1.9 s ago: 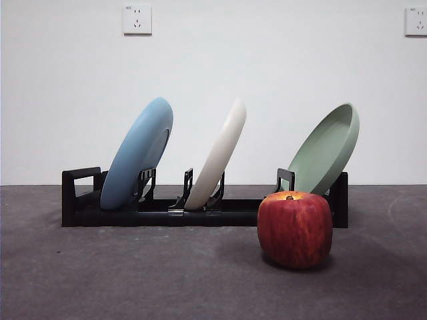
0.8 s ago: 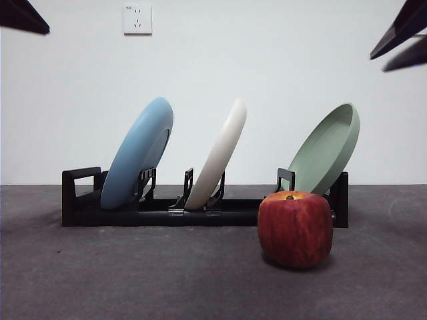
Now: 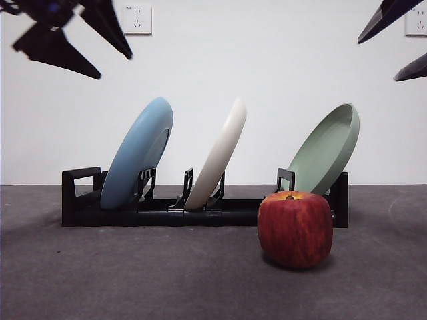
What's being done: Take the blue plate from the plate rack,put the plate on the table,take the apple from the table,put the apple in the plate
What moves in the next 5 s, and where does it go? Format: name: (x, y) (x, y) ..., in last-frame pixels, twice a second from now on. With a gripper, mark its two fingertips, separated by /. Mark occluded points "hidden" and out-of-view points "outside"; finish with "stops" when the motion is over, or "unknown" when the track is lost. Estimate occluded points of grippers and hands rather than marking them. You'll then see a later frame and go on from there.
blue plate: (137, 153) (137, 153) (140, 152) (142, 120) (108, 29) (67, 54) (102, 195) (134, 245) (146, 255) stops
left gripper: (100, 77)/(131, 57) (135, 97)/(164, 84) (153, 104)/(168, 100) (163, 79)/(169, 81) outside (83, 33)/(89, 34) (136, 193)/(142, 195) (174, 262)/(182, 270) (173, 122)/(215, 150) outside outside
right gripper: (358, 42)/(394, 79) (359, 43)/(395, 81) (359, 43)/(395, 80) (359, 43)/(395, 80) (361, 47)/(397, 84) (362, 51)/(399, 87) (362, 52)/(399, 87) (362, 52)/(400, 87) (339, 54)/(383, 94) (284, 126)/(347, 141) (262, 222)/(333, 209)

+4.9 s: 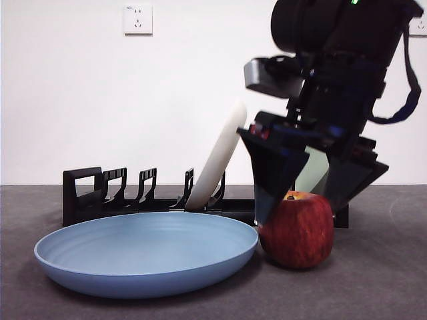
red apple: (295, 229) (304, 220) (289, 193) (187, 140) (151, 211) (150, 225) (145, 225) stops
left gripper: outside outside outside outside outside outside outside outside outside (33, 47)/(39, 41) (10, 28)/(16, 23)
right gripper: (260, 224)/(332, 212) (269, 217)/(337, 199) (254, 188)/(319, 173) (153, 128)/(220, 130) (114, 207)/(185, 194) (134, 135)/(205, 145) (155, 23)/(223, 62) outside outside (332, 53)/(337, 59) (332, 52)/(337, 58)

